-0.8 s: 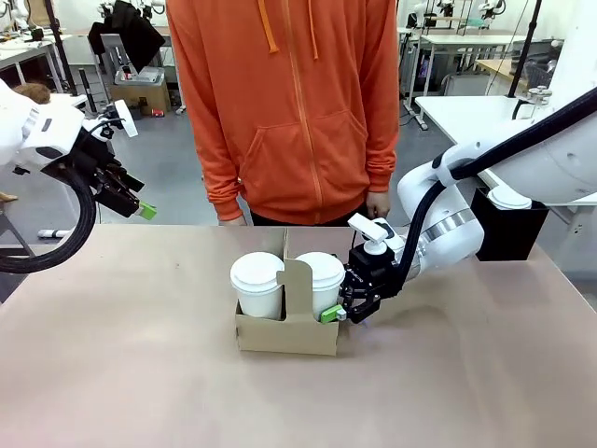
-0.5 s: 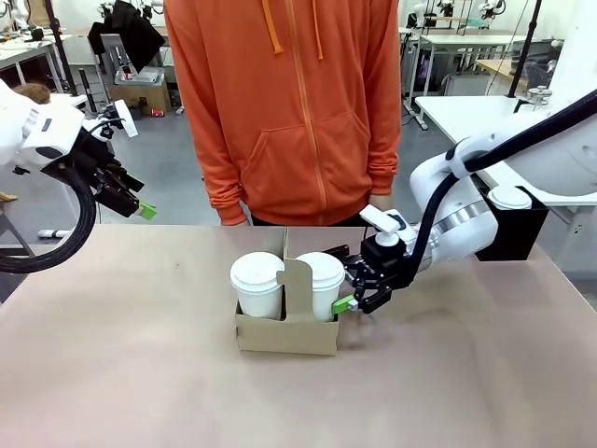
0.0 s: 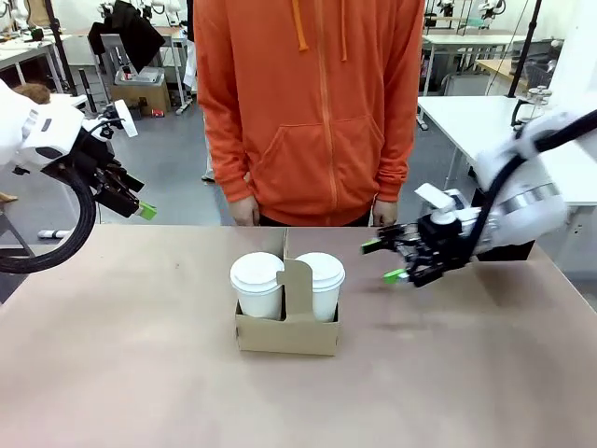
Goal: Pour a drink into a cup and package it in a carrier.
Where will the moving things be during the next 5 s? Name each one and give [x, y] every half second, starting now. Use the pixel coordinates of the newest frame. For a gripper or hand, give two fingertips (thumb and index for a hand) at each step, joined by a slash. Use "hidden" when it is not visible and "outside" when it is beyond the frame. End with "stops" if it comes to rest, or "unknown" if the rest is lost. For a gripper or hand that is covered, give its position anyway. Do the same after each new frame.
brown cardboard cup carrier: [287, 308] [287, 308] [287, 308] [287, 308] [289, 305] [314, 272] [408, 157] [505, 128] [542, 122] stops
white lidded paper cup: [258, 290] [258, 290] [258, 290] [258, 290] [261, 287] [292, 251] [401, 146] [521, 113] [558, 111] [555, 109] [550, 108]
white lidded paper cup: [318, 291] [318, 291] [318, 291] [318, 291] [320, 288] [342, 253] [414, 133] [495, 109] [528, 113] [539, 114] [541, 114]
hand on the left: [257, 223]/[250, 232] [280, 182]/[274, 191] [288, 202]/[278, 215] [288, 190]/[277, 199] [284, 187]/[270, 201] [326, 210]/[316, 218] [425, 100]/[415, 110] [518, 87]/[524, 87] [562, 82]/[569, 85] [562, 88]/[569, 89] [485, 133]/[493, 134]
hand on the right: [376, 224]/[382, 229] [389, 223]/[394, 227] [389, 221]/[393, 226] [386, 221]/[389, 226] [378, 214]/[382, 219] [362, 183]/[363, 188] outside outside outside outside outside
robot's right gripper: [360, 253]/[380, 280] [466, 249]/[471, 267] [490, 262]/[490, 277] stops

